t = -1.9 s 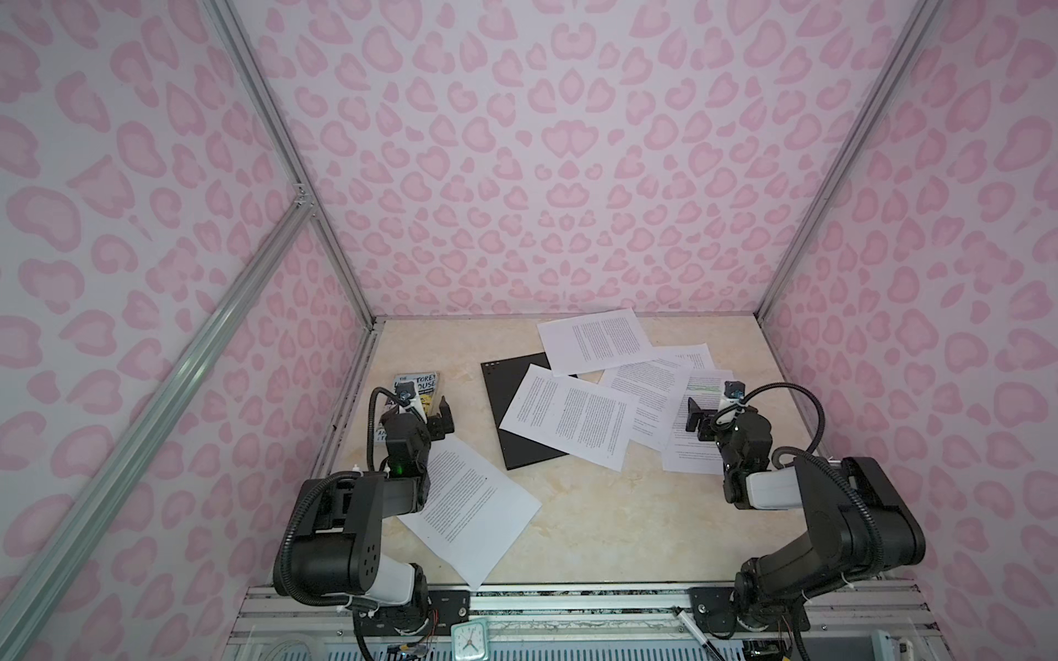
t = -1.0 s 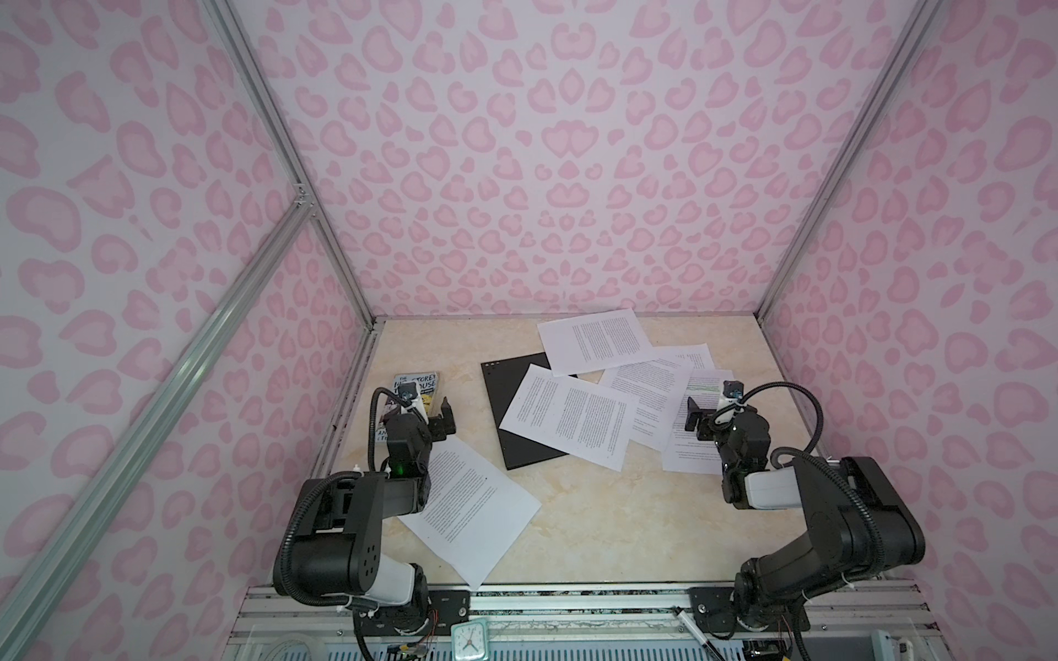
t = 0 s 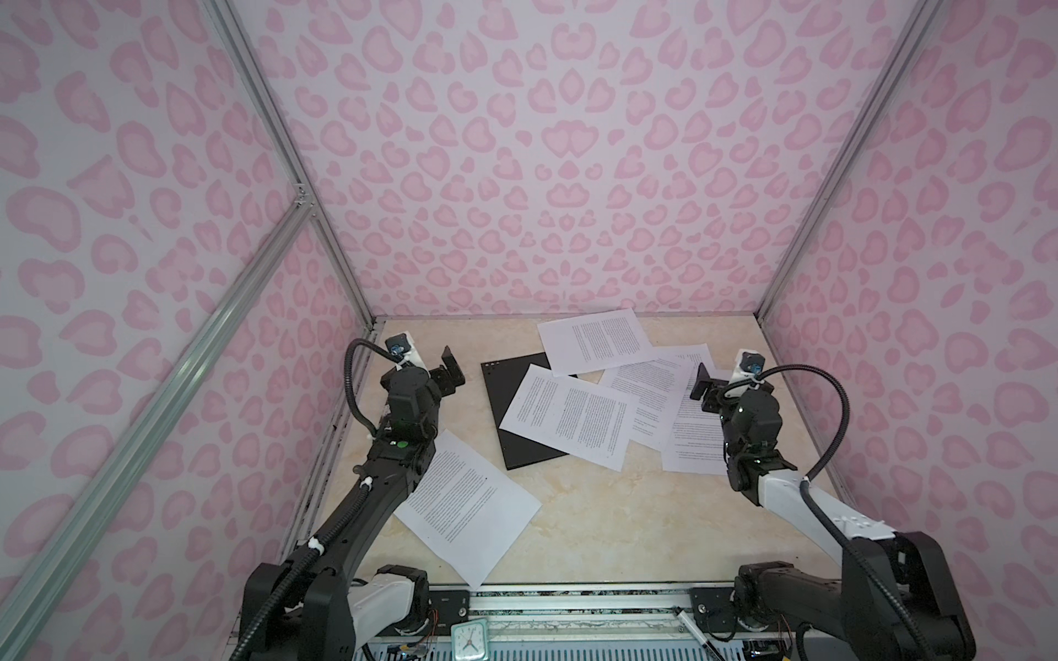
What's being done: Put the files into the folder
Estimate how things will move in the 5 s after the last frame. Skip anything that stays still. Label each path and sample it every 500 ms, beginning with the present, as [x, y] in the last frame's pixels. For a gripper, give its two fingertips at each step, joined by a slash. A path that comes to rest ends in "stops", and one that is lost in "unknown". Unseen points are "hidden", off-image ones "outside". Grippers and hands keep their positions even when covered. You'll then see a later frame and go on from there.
printed paper sheet: [570, 415] [570, 415] [570, 415] [622, 424] [637, 428] [667, 423] [690, 419] stops
printed paper sheet: [595, 340] [595, 340] [595, 340] [606, 347] [608, 349] stops
printed paper sheet: [651, 395] [651, 395] [651, 395] [675, 382] [682, 378] [693, 376] [702, 373] stops
printed sheet with green highlight: [704, 420] [704, 420] [704, 420] [725, 409] [733, 405] [749, 401] [762, 398] stops
robot's left gripper: [407, 363]/[450, 350] [478, 453]/[512, 438] [486, 473]/[517, 454] [476, 465]/[506, 445] [487, 438]/[517, 420] [491, 436]/[519, 417] [489, 429]/[516, 409] [497, 430]/[522, 408] [522, 436]/[549, 415] [527, 442]/[554, 421] [530, 443]/[556, 423]
robot's right gripper: [704, 365]/[749, 372] [602, 391]/[634, 398] [582, 409]/[614, 415] [625, 394]/[655, 409] [613, 383]/[646, 395] [594, 393]/[622, 404] [611, 376]/[639, 391] [555, 431]/[574, 448] [553, 439]/[570, 458] [553, 434]/[565, 452] [559, 428]/[567, 445]

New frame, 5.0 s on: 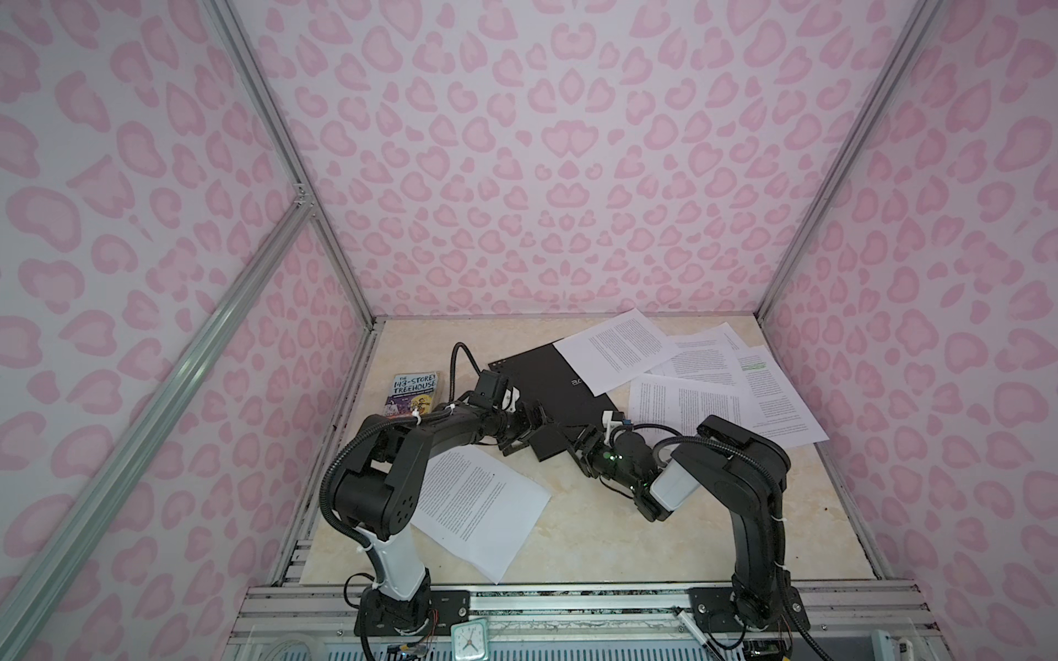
black folder: [555, 398] [556, 389] [557, 382] [557, 379] [555, 394] [554, 399] [558, 406] [551, 415] [535, 421] [524, 423] [520, 418]
printed paper sheet: [693, 416] [693, 416] [693, 416] [693, 416] [693, 417] [694, 418] [698, 420] [697, 420] [686, 425] [689, 435] [709, 446]
printed paper sheet: [615, 349] [615, 349] [617, 349] [620, 350] [623, 351] [627, 354] [633, 357] [633, 357] [629, 357] [633, 356] [643, 356]
robot's left gripper: [530, 443]/[557, 423] [536, 444]/[563, 425] [507, 426]/[536, 406] [468, 412]/[496, 389] [466, 369]/[491, 340] [487, 371]/[500, 359] [489, 369]/[490, 367] [475, 381]/[477, 380] [461, 390]/[462, 389] stops
robot's right gripper: [560, 427]/[568, 445] [570, 421]/[571, 431] [576, 413]/[577, 413] [564, 411]/[565, 411] [556, 444]/[558, 443] [549, 451]/[550, 450] [533, 458]/[566, 436] [578, 415]/[615, 403] [591, 403]/[620, 405] [607, 399]/[631, 407] [639, 397]/[663, 409]

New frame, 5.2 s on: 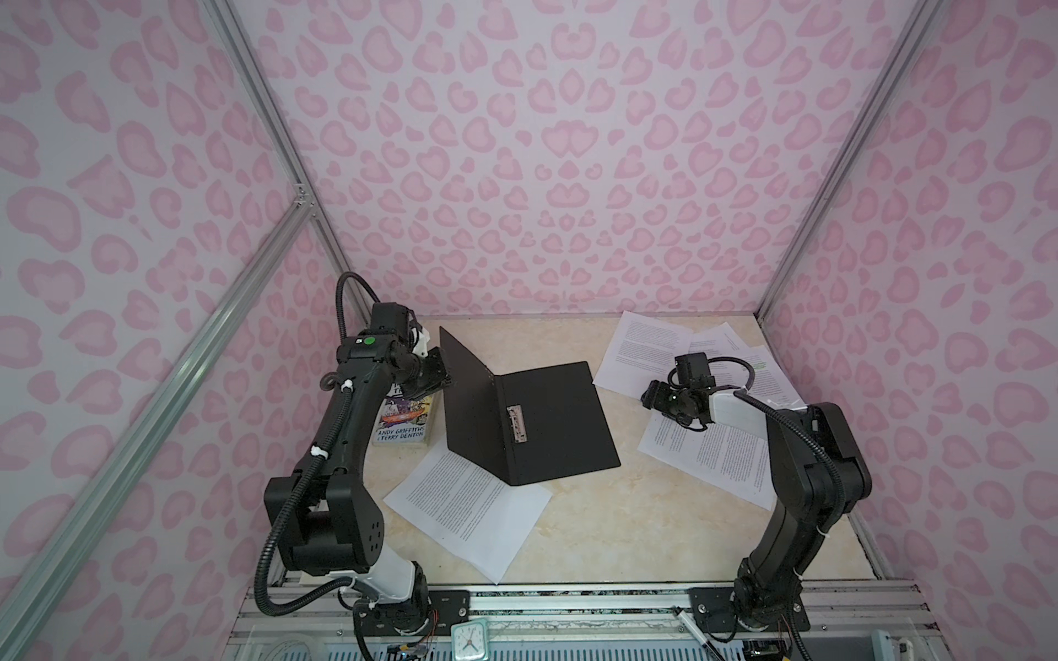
robot's left gripper: [452, 381]/[454, 380] [452, 378]/[453, 377] [451, 381]/[452, 381] [402, 393]/[431, 376] [487, 413]/[515, 394] [505, 433]/[528, 411] [504, 437]/[528, 414] [504, 438]/[527, 415] [504, 440]/[528, 417] [506, 439]/[529, 416] [517, 437]/[540, 413]
robot's right gripper: [644, 398]/[668, 410] [637, 396]/[665, 404] [603, 392]/[629, 396] [606, 394]/[633, 398] [553, 413]/[575, 413] [528, 426]/[541, 426] [531, 423]/[538, 424] [531, 419]/[534, 420] stops

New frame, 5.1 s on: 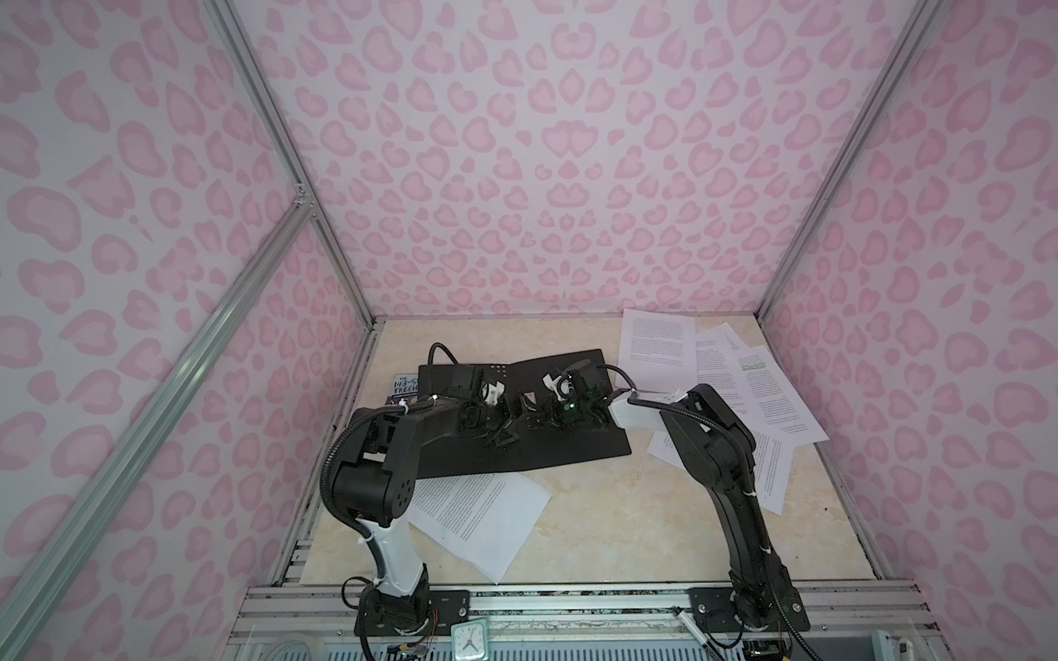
black folder: [521, 413] [522, 413] [524, 414] [526, 415] [526, 415] [538, 418] [542, 419] [540, 410] stops
printed paper sheet: [468, 502] [468, 502] [468, 502] [468, 502] [468, 502] [468, 502] [476, 499] [484, 490] [486, 486] [483, 483] [478, 479]
robot's left gripper: [520, 436]/[542, 412] [523, 436]/[545, 412] [525, 435]/[546, 412] [526, 413]/[548, 391] [501, 426]/[528, 404] [518, 468]/[547, 446] [528, 487]/[558, 465] [539, 464]/[566, 443] [522, 465]/[551, 448] [476, 492]/[505, 468] [480, 497]/[512, 475]
robot's right gripper: [529, 422]/[529, 423] [533, 425]/[533, 425] [536, 411]/[540, 412] [543, 416]/[550, 419] [560, 423]/[574, 428] [578, 429]/[607, 434] [576, 428]/[605, 433] [578, 416]/[606, 425] [562, 446]/[594, 446] [530, 473]/[555, 468] [516, 481]/[539, 479]

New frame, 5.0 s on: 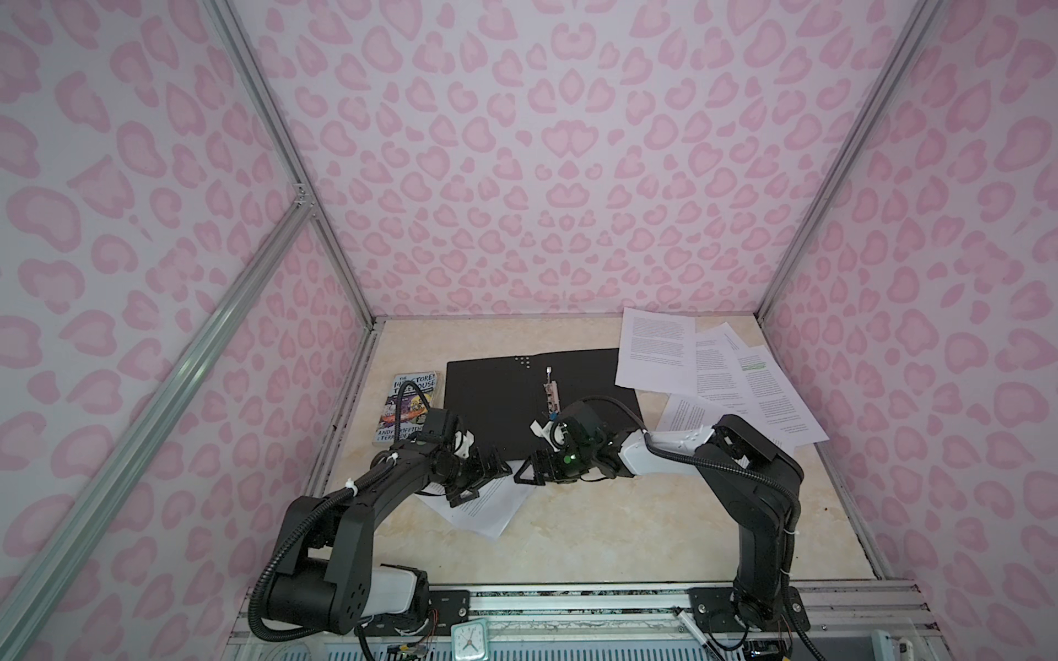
printed paper sheet: [478, 479] [478, 481] [481, 485] [485, 490] [494, 498] [523, 501] [570, 369] [581, 334] [590, 369] [596, 391] [595, 397]
robot's left gripper: [480, 497]/[512, 475] [480, 498]/[513, 477] [480, 498]/[513, 477] [481, 498]/[513, 476] [485, 459]/[514, 439] [467, 437]/[499, 419] [465, 427]/[497, 410] [468, 432]/[500, 414] [471, 443]/[501, 425] [477, 438]/[506, 422] [479, 438]/[507, 421]
robot's right gripper: [516, 481]/[539, 479] [519, 491]/[537, 494] [526, 466]/[539, 474] [538, 476]/[541, 477] [551, 484]/[552, 485] [564, 459]/[564, 459] [583, 321]/[583, 321] [623, 297]/[623, 298] [646, 379]/[647, 380] [642, 399]/[643, 400] [639, 400]/[640, 401]

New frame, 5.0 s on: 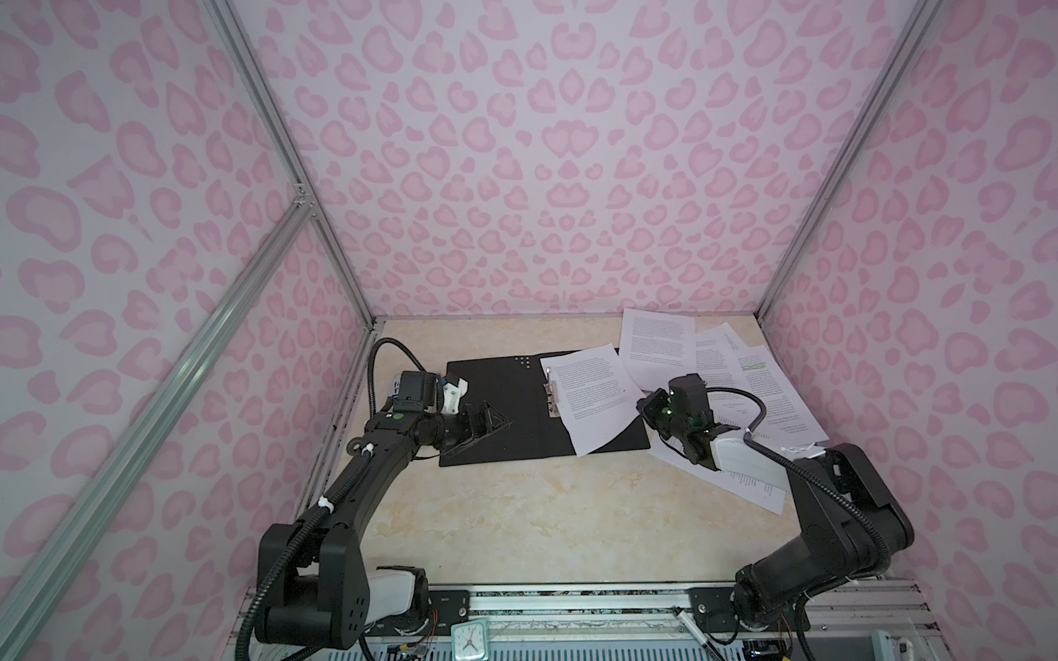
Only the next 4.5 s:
printed paper sheet: [722, 449] [722, 449] [722, 449] [722, 449] [722, 449] [722, 449] [722, 449] [711, 441] [700, 432] [696, 426]
robot's left gripper: [479, 438]/[507, 421] [479, 438]/[507, 422] [480, 439]/[508, 422] [480, 440]/[508, 423] [480, 440]/[508, 423] [481, 439]/[508, 422] [517, 455]/[546, 445] [535, 461]/[565, 452] stops
robot's right gripper: [639, 400]/[640, 401] [634, 402]/[635, 402] [627, 409]/[627, 410] [626, 414]/[627, 415] [626, 411]/[638, 428] [662, 397]/[687, 420] [761, 441]/[782, 477] [775, 459]/[787, 497] [748, 399]/[757, 427] [746, 438]/[758, 468]

